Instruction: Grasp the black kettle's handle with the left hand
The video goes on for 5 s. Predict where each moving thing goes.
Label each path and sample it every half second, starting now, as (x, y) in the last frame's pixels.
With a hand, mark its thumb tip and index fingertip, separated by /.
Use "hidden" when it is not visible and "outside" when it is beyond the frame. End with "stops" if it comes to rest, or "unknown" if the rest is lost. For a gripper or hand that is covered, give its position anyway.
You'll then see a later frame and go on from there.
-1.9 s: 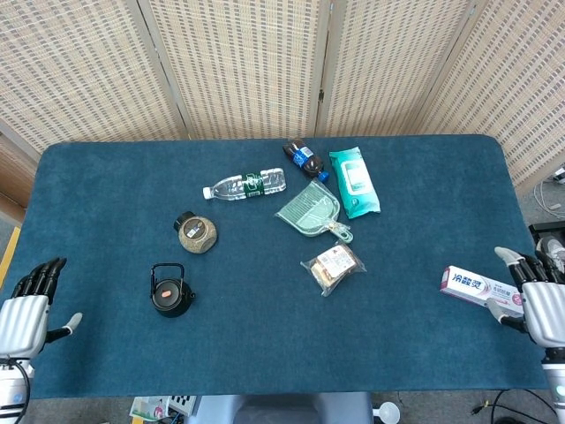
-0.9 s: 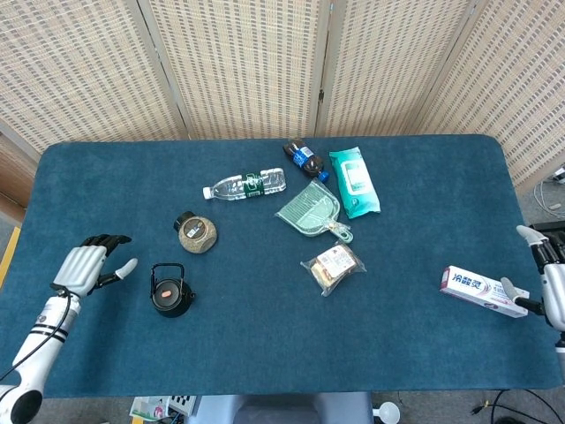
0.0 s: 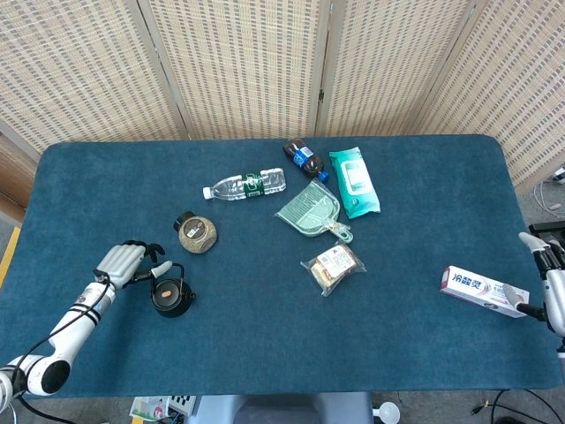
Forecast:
black kettle: (171, 295) (171, 295) (171, 296) (171, 298) (171, 299) (171, 299) (171, 299) (173, 298) (178, 291) (183, 285) (183, 285)
left hand: (170, 263)/(164, 254) (181, 272)/(177, 262) (182, 286)/(179, 272) (182, 304)/(178, 278) (181, 320)/(183, 273) (165, 330)/(184, 276) (150, 323)/(175, 269) (144, 314)/(171, 260) (147, 302)/(178, 249) (150, 292)/(175, 240) (162, 297)/(168, 256)
right hand: (505, 285)/(519, 234) (508, 288)/(525, 237) (508, 289)/(526, 238) (508, 289)/(525, 238) (515, 281)/(533, 229) (519, 276)/(539, 223) (520, 278)/(541, 226) (523, 280)/(545, 228) (527, 283)/(549, 231) (526, 283)/(548, 232) (523, 281)/(544, 230)

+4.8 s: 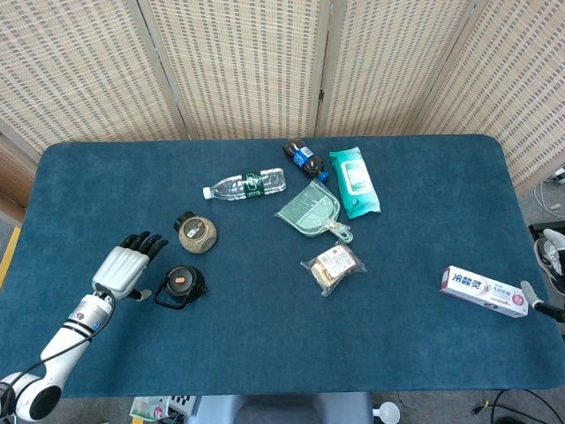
left hand: (150, 292)/(168, 241) (179, 305)/(168, 278) (188, 317)/(177, 291) (193, 323)/(177, 296) (196, 326)/(179, 302) (198, 328)/(181, 305) (200, 328)/(183, 306) (202, 328)/(185, 307) (203, 325)/(185, 306) (205, 308)/(185, 297) (204, 289)/(187, 285)
right hand: (523, 282)/(544, 231) (523, 281)/(544, 229) (531, 273)/(554, 221) (533, 276)/(557, 224) (534, 278)/(558, 226) (535, 280)/(560, 229) (536, 282)/(561, 231) (539, 283)/(563, 232) (539, 282)/(563, 232) (543, 281)/(563, 231) (544, 279)/(563, 231)

